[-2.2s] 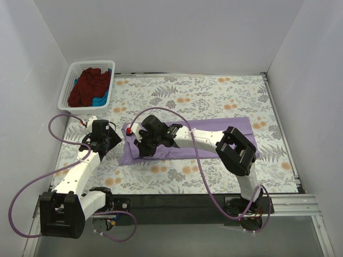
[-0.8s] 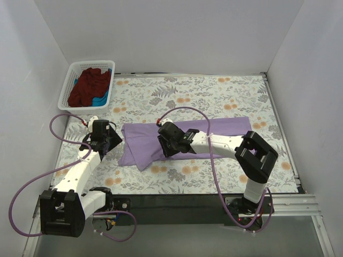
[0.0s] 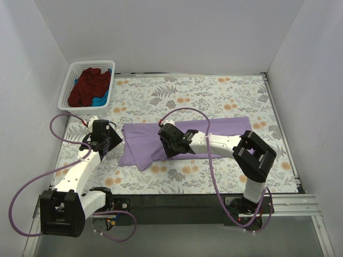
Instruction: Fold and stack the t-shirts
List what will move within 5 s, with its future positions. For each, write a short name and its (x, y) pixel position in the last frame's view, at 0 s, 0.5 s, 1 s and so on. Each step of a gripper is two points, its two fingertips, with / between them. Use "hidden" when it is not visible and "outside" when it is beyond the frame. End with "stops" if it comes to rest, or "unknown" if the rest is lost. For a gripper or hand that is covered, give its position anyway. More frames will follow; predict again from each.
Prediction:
robot's left gripper: (111, 145)/(119, 139) (111, 145)/(119, 139) (111, 145)/(119, 139) (111, 145)/(119, 139) (111, 145)/(119, 139) (111, 145)/(119, 139) (112, 145)/(120, 139) (117, 144)/(125, 139) (131, 138)/(138, 135) (130, 136)/(135, 133) (126, 133)/(134, 128)
robot's right gripper: (167, 154)/(171, 152) (171, 155)/(171, 155) (170, 155)/(173, 154) (168, 155)/(172, 154) (167, 157)/(169, 156) (173, 155)/(173, 155) (175, 155)/(175, 155) (176, 150)/(181, 149) (223, 124)/(228, 125) (242, 130)/(246, 133) (217, 129)/(222, 130)

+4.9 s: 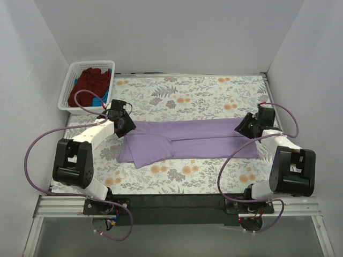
robot's left gripper: (126, 134)/(134, 129) (127, 157)/(134, 151) (134, 169)/(139, 165) (136, 168)/(141, 164) (138, 166)/(140, 165) (138, 166)/(140, 165) (137, 165)/(138, 164) (135, 152)/(136, 151) (131, 145)/(132, 144) (129, 143)/(135, 139) (127, 141)/(135, 135)
robot's right gripper: (235, 129)/(239, 132) (184, 145)/(188, 144) (175, 152)/(178, 152) (173, 155)/(176, 155) (172, 156)/(175, 157) (171, 155)/(173, 155) (171, 154)/(171, 154) (168, 144)/(168, 144) (167, 138)/(167, 138) (164, 133)/(165, 133) (166, 128)/(169, 128)

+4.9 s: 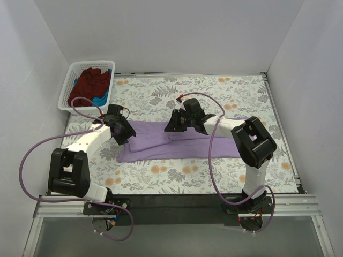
purple t-shirt: (188, 139) (188, 139) (188, 139) (188, 143) (188, 143) (188, 143) (204, 134) (210, 130) (207, 130) (201, 132) (186, 140)
robot's left gripper: (128, 141)/(135, 136) (125, 141)/(132, 135) (127, 154)/(130, 151) (127, 126)/(133, 121) (112, 128)/(125, 119) (116, 145)/(128, 137) (116, 144)/(128, 136) stops
robot's right gripper: (165, 130)/(167, 130) (187, 127)/(192, 127) (204, 150)/(211, 149) (193, 162)/(199, 160) (157, 128)/(161, 125) (147, 128)/(151, 127) (182, 95)/(186, 97) (201, 115)/(205, 116) (205, 163)/(207, 163) (184, 169)/(185, 168) (158, 175)/(162, 173)

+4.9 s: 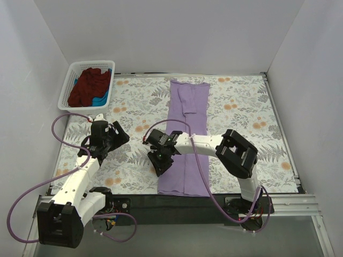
purple t-shirt: (186, 140) (186, 140) (186, 140) (186, 140) (186, 140) (186, 139) (186, 135) (186, 130) (186, 124) (186, 121) (186, 119)
robot's left gripper: (117, 143)/(129, 136) (141, 151)/(154, 147) (152, 182)/(165, 180) (153, 187)/(166, 185) (156, 190)/(164, 189) (157, 192)/(162, 191) (160, 197)/(162, 197) (166, 161)/(168, 161) (168, 127)/(170, 126) (166, 119)/(168, 119) (165, 120)/(167, 120)
robot's right gripper: (158, 175)/(161, 173) (188, 175)/(196, 172) (206, 192)/(214, 190) (206, 194)/(209, 193) (207, 194)/(207, 194) (208, 194)/(208, 194) (205, 196)/(205, 196) (205, 164)/(205, 164) (208, 134)/(208, 134) (209, 124)/(209, 124) (207, 124)/(207, 124)

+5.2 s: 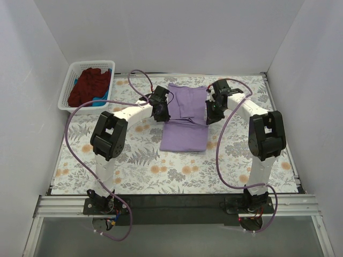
purple t-shirt: (186, 119) (186, 119) (185, 122) (183, 126) (182, 128) stops
robot's left gripper: (165, 120)/(168, 120) (168, 128)/(173, 127) (169, 151)/(174, 150) (168, 161)/(173, 161) (168, 151)/(171, 150) (160, 164)/(163, 162) (167, 133)/(170, 132) (166, 125)/(168, 123) (160, 126)/(163, 124) (149, 137)/(152, 134) (151, 155)/(157, 153)
robot's right gripper: (207, 123)/(208, 123) (201, 123)/(203, 123) (194, 128)/(195, 128) (198, 111)/(200, 111) (192, 145)/(194, 145) (200, 159)/(202, 160) (197, 128)/(199, 129) (197, 124)/(199, 126) (192, 132)/(194, 133) (180, 163)/(182, 165) (188, 152)/(192, 152)

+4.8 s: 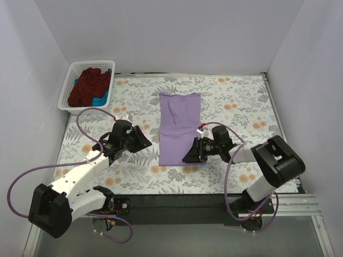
purple t-shirt: (182, 130) (182, 130) (182, 130) (182, 130) (182, 130) (182, 130) (182, 130) (182, 130) (179, 149) (176, 166) (176, 157)
robot's left gripper: (147, 146)/(152, 144) (152, 161)/(162, 158) (153, 163)/(168, 160) (154, 163)/(168, 161) (155, 164)/(168, 162) (156, 166)/(167, 164) (160, 166)/(167, 165) (165, 165)/(167, 165) (161, 177)/(163, 177) (157, 206)/(159, 206) (157, 172)/(159, 172)
robot's right gripper: (182, 159)/(185, 161) (202, 154)/(209, 154) (201, 163)/(209, 162) (202, 164)/(208, 163) (204, 164)/(205, 164) (204, 164)/(204, 164) (204, 164)/(204, 164) (204, 164)/(204, 164) (203, 177)/(203, 177) (207, 198)/(207, 198) (202, 167)/(202, 167)

